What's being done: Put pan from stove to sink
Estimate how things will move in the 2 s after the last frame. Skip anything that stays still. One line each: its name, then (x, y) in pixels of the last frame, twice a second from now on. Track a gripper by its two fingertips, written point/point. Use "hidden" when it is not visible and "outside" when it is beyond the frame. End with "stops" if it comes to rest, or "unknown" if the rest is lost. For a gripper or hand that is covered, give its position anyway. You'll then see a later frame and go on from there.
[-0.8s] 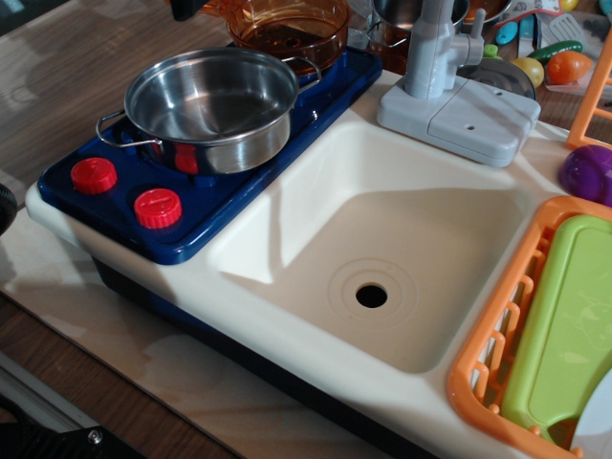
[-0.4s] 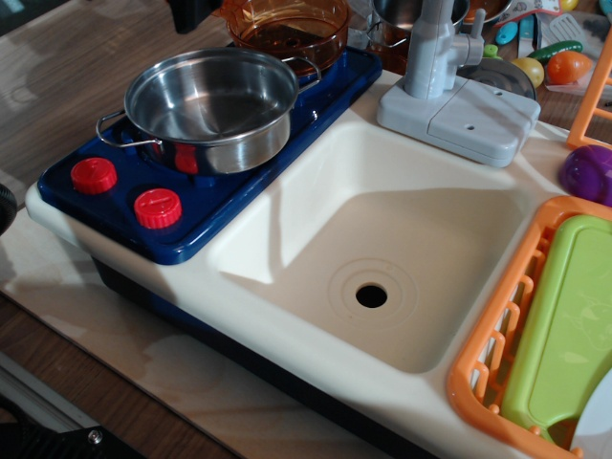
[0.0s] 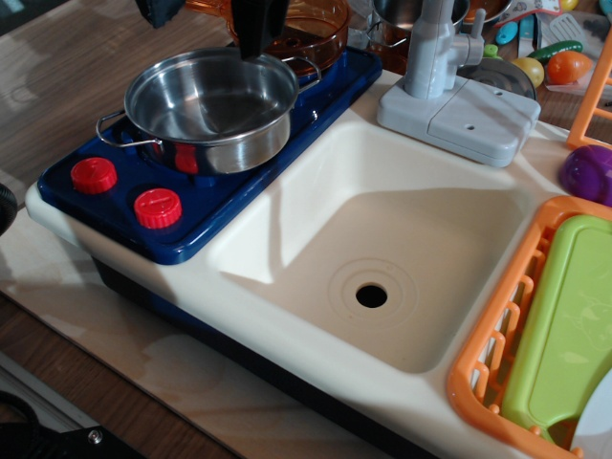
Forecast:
steel pan with two handles: (211, 111) (211, 111) (211, 111) (209, 112) (196, 115)
black robot gripper: (157, 27)/(250, 59) (164, 63)/(253, 95) (172, 98)/(257, 131) (181, 131)/(259, 163) (198, 150)/(251, 177)

